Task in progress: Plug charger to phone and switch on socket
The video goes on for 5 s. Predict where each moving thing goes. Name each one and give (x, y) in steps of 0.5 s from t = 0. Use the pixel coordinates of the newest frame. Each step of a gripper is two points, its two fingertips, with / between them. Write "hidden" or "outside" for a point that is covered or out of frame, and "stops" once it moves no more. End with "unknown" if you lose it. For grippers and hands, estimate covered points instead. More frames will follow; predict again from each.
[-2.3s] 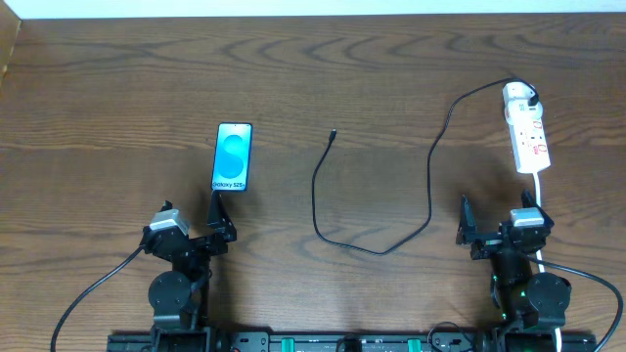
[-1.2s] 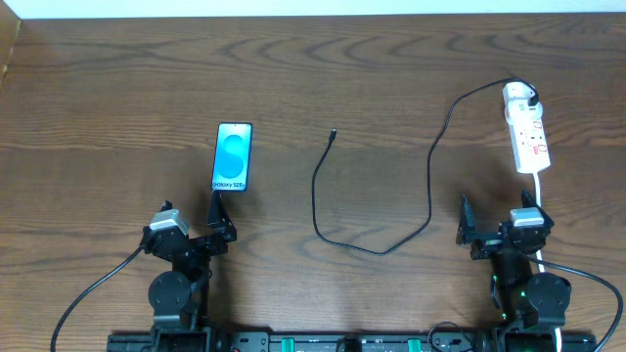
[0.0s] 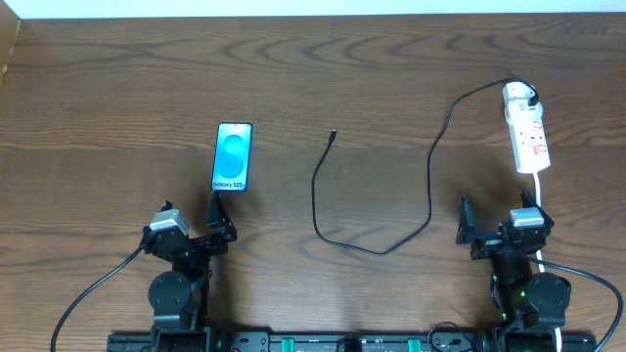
robot's left gripper: (171, 203)/(215, 194) (171, 203)/(215, 194) (171, 203)/(215, 194) (171, 203)/(215, 194) (171, 203)/(215, 194) (171, 203)/(215, 194) (171, 203)/(215, 194) (167, 188)/(213, 179) (174, 167)/(220, 157) (177, 144)/(225, 137) (186, 110)/(234, 106)

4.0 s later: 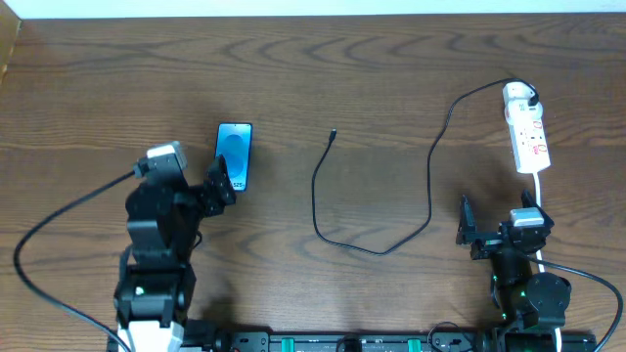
robot's left gripper: (174, 167)/(220, 157) (177, 144)/(225, 137) (186, 110)/(234, 106) (196, 119)/(241, 115) (204, 125)/(246, 121) (203, 136)/(244, 132) (206, 146)/(245, 143) (210, 153)/(248, 149) (214, 157)/(252, 154) stops

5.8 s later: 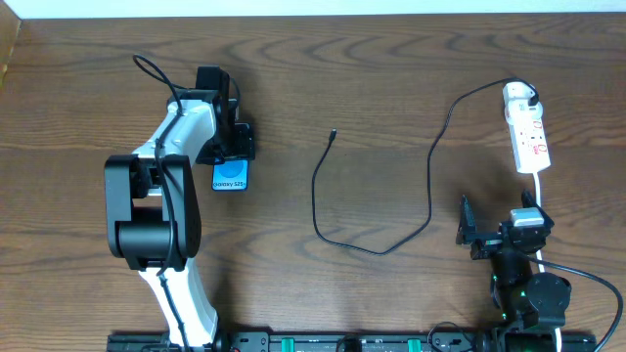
blue-screen smartphone: (232, 156) (232, 156) (232, 156) (232, 154) (238, 145) (252, 137) (271, 135) (275, 135) (280, 136) (290, 135) (297, 133)
robot's left gripper: (218, 158)/(249, 156) (218, 157)/(249, 156) (218, 157)/(249, 156) (218, 158)/(249, 156) (215, 141)/(247, 138) (238, 139)/(267, 127) (262, 142)/(284, 121) (264, 142)/(285, 119) (271, 144)/(288, 117) (284, 144)/(295, 112) (293, 144)/(301, 109)

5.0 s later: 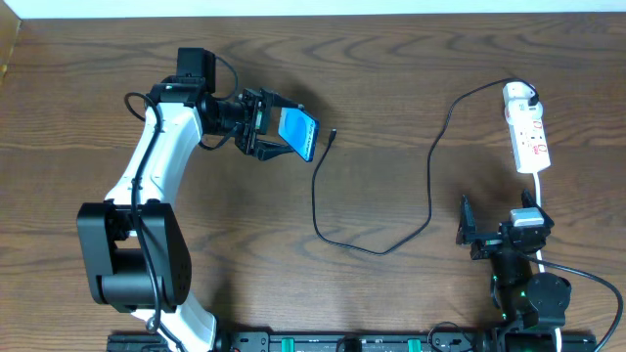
blue-screen smartphone: (297, 133) (303, 130) (304, 129) (305, 128) stops

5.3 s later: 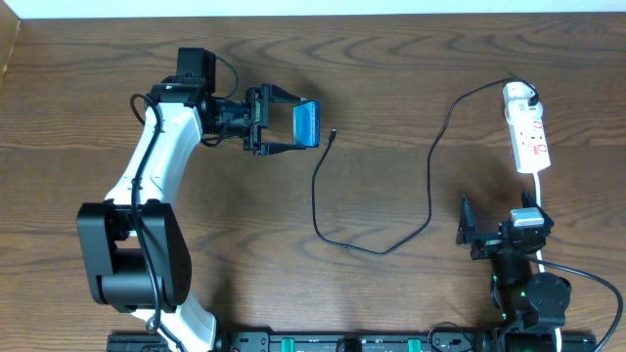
blue-screen smartphone: (306, 123) (306, 123) (306, 123) (305, 125) (290, 135) (269, 156) (262, 162) (261, 162) (264, 162) (271, 162) (274, 161)
robot's left gripper: (304, 142)/(306, 105) (304, 142)/(305, 105) (304, 142)/(305, 105) (303, 142)/(305, 105) (289, 149)/(295, 115) (257, 169)/(269, 140) (249, 172)/(263, 144) (249, 172)/(263, 144) (251, 173)/(265, 144) (261, 175)/(274, 145) (262, 175)/(275, 145)
robot's right gripper: (465, 198)/(520, 192) (465, 198)/(520, 192) (465, 198)/(520, 192) (465, 198)/(520, 192) (465, 198)/(520, 192) (465, 198)/(520, 192) (465, 198)/(520, 192) (465, 198)/(520, 192) (465, 198)/(520, 192) (450, 202)/(504, 187) (445, 186)/(495, 166)

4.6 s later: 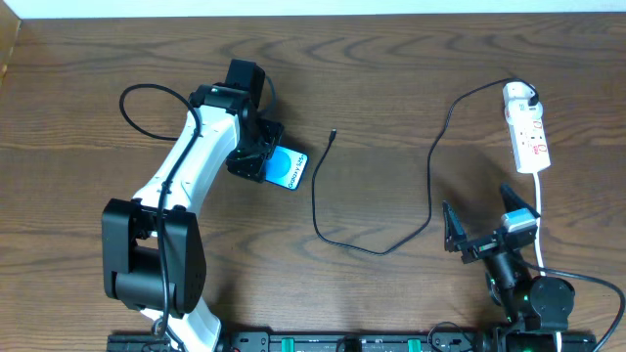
blue-screen smartphone: (273, 162) (274, 161) (276, 159) (278, 155) (282, 152) (284, 150) (284, 150) (284, 150) (285, 141) (288, 134) (292, 130)
robot's left gripper: (262, 175)/(275, 145) (263, 175)/(275, 145) (264, 173)/(275, 143) (274, 163)/(284, 132) (274, 162)/(284, 131) (274, 162)/(284, 131) (274, 162)/(284, 131) (274, 162)/(284, 131) (279, 154)/(283, 122) (287, 147)/(287, 114) (290, 145)/(289, 112)
robot's right gripper: (448, 203)/(500, 186) (444, 175)/(492, 153) (419, 130)/(448, 111) (365, 137)/(385, 116) (368, 114)/(396, 111) (362, 87)/(392, 91) (346, 95)/(372, 102) (317, 113)/(338, 119) (309, 115)/(329, 120) (296, 127)/(312, 128) (297, 128)/(307, 128)

